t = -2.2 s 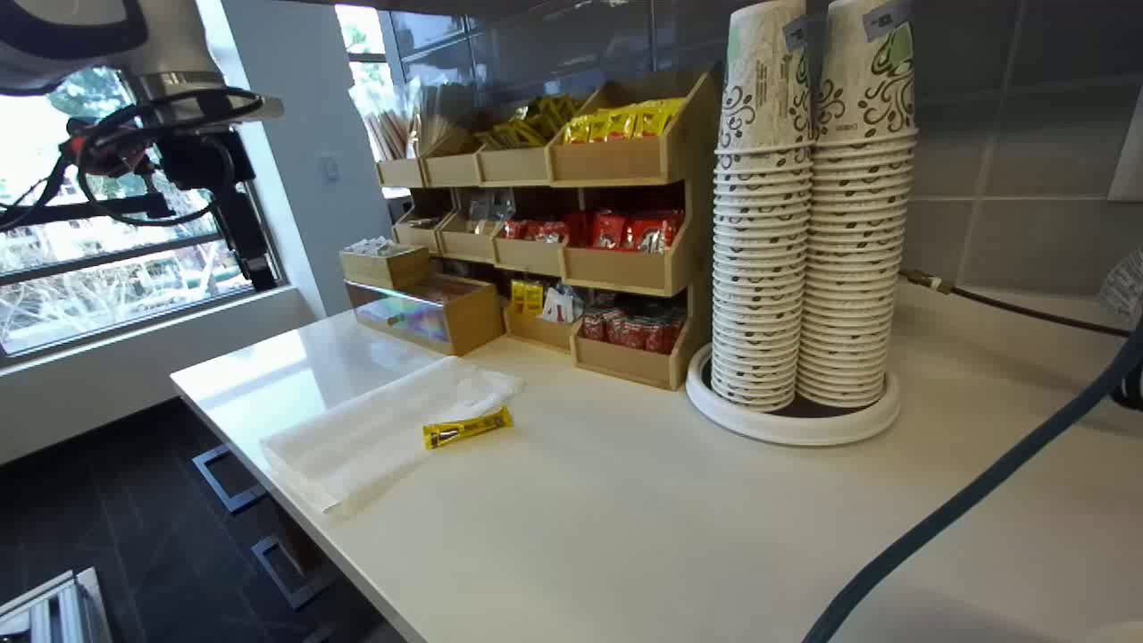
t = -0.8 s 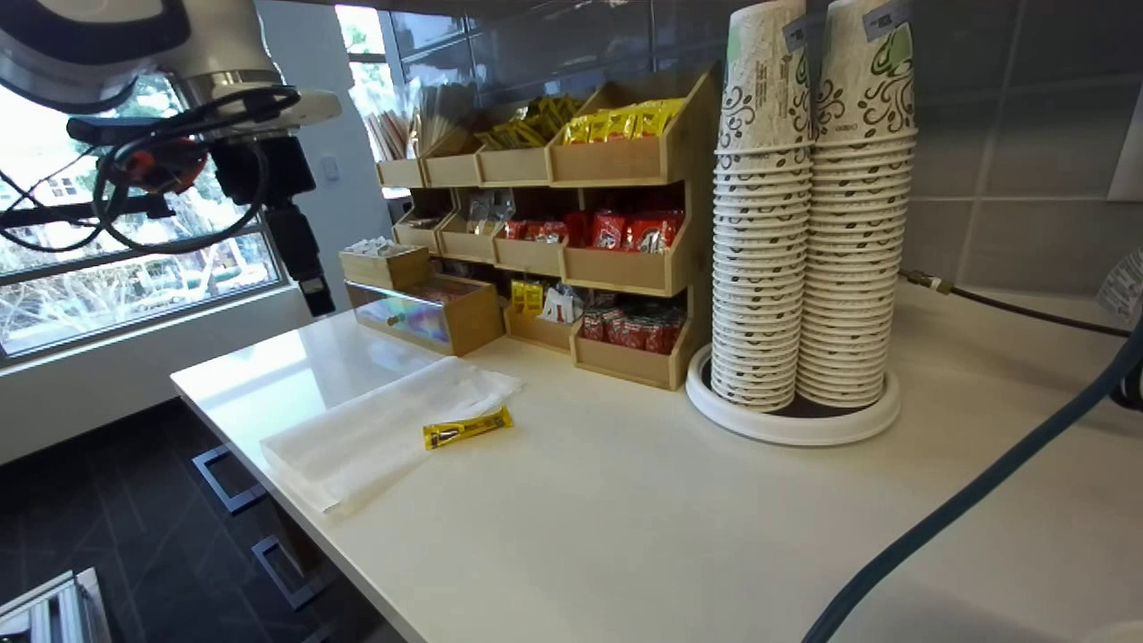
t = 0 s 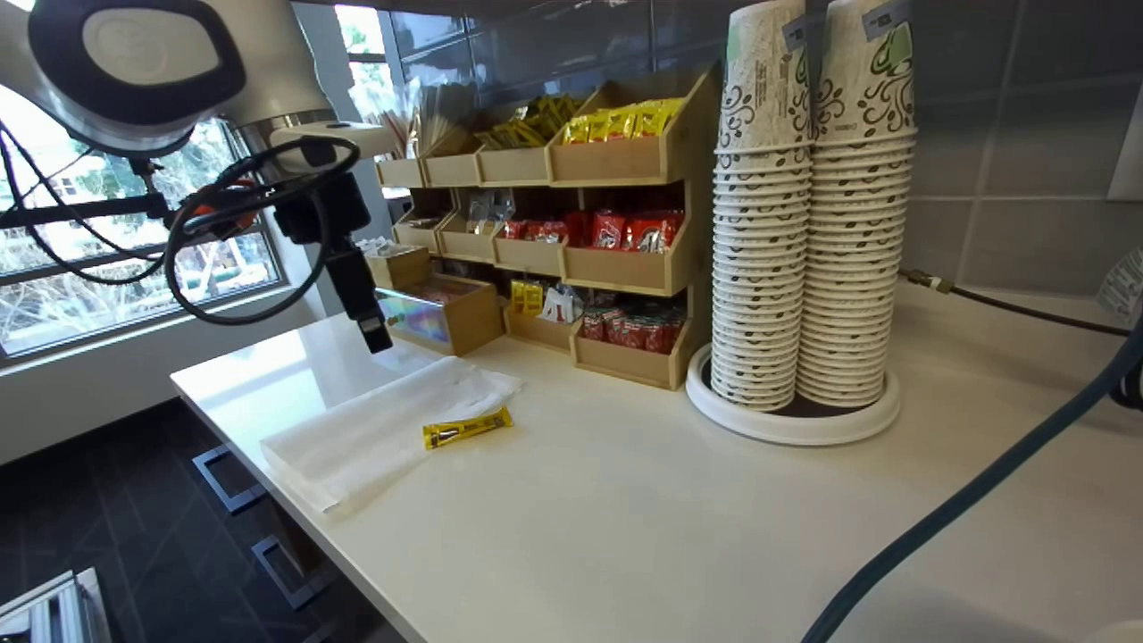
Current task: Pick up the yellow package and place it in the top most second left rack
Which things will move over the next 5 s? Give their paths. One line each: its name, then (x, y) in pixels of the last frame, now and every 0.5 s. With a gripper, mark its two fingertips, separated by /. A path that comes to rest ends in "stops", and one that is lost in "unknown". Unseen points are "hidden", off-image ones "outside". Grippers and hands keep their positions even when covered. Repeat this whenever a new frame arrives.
yellow stick package: (468, 427) (468, 427) (468, 427) (468, 427) (468, 427) (470, 428) (471, 429) (471, 376) (459, 316) (441, 259) (441, 218)
gripper: (383, 349)/(379, 326) (416, 361)/(402, 336) (467, 393)/(441, 366) (493, 423)/(461, 397) (503, 436)/(473, 412) (507, 424)/(494, 414) (501, 421)/(500, 421) (505, 379)/(505, 378) (484, 261)/(483, 261) (464, 241)/(464, 241) (467, 194)/(467, 194)

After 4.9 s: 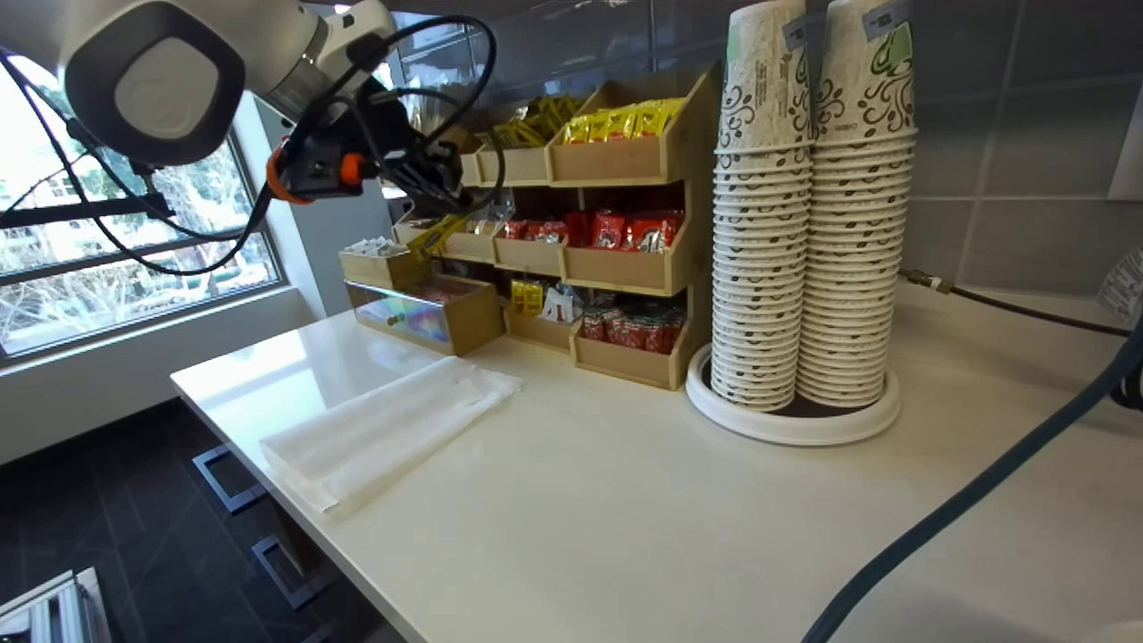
yellow stick package: (439, 229) (443, 169) (437, 132) (439, 119) (443, 109) (447, 100) (458, 104) (469, 104) (490, 110) (516, 117) (523, 118)
gripper: (467, 205)/(467, 205) (459, 130)/(458, 130) (450, 94)/(449, 94) (445, 85)/(444, 85) (433, 62)/(433, 62) (445, 58)/(444, 59) (454, 65)/(454, 65) (462, 70)/(462, 70) (476, 84)/(476, 84) (495, 98)/(495, 98) (503, 90)/(498, 95)

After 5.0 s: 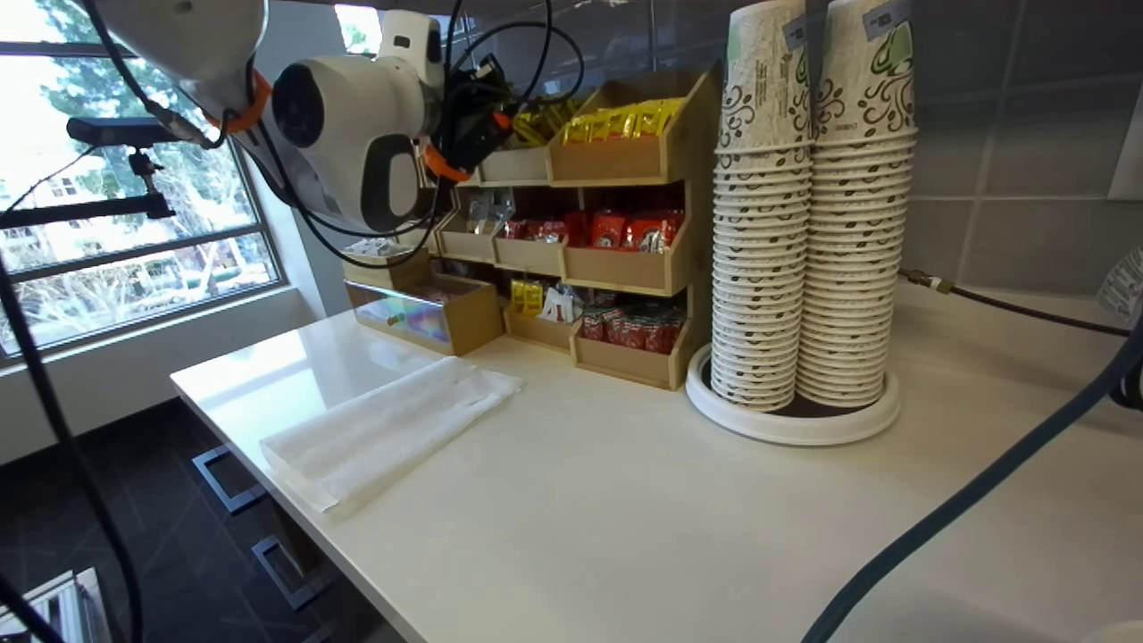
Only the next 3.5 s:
gripper: (503, 90)/(498, 95) (508, 86)/(482, 110) (511, 66)/(471, 102) (502, 75)/(458, 104) (511, 64)/(462, 92) (475, 56)/(422, 80) (434, 56)/(378, 80) (397, 35)/(339, 60)

